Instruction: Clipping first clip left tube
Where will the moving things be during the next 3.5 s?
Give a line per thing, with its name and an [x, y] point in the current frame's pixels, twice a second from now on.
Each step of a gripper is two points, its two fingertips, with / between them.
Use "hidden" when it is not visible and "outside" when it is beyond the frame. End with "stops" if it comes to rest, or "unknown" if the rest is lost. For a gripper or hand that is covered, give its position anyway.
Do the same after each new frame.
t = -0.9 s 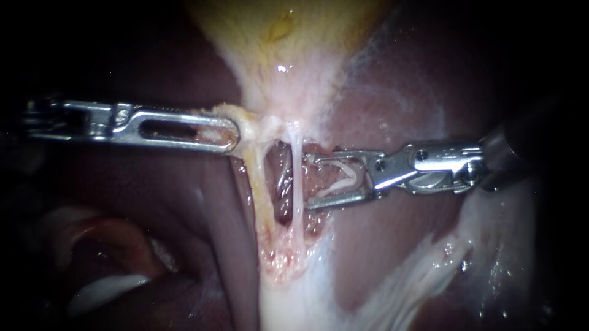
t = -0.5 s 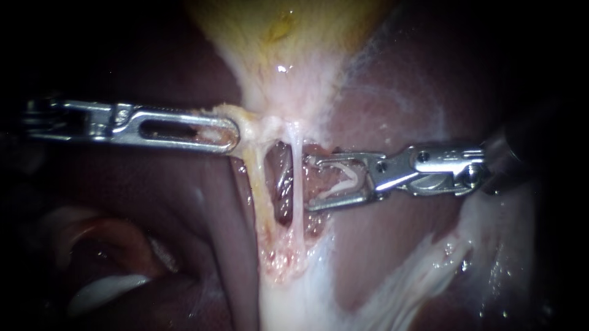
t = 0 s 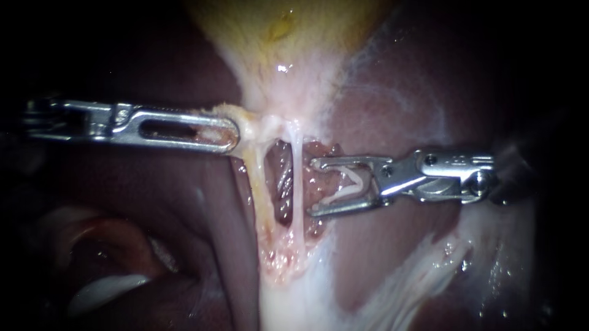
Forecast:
white surgical clip: [343, 186] [338, 188] [333, 191] [316, 197] [296, 214] [281, 223] [266, 233] [257, 238]
right gripper: [312, 163]/[311, 213] [306, 166]/[305, 217] [299, 169]/[298, 222] [281, 176]/[279, 228] [271, 191]/[263, 245] [253, 203]/[248, 253] [235, 214]/[233, 262] [225, 221]/[224, 268]

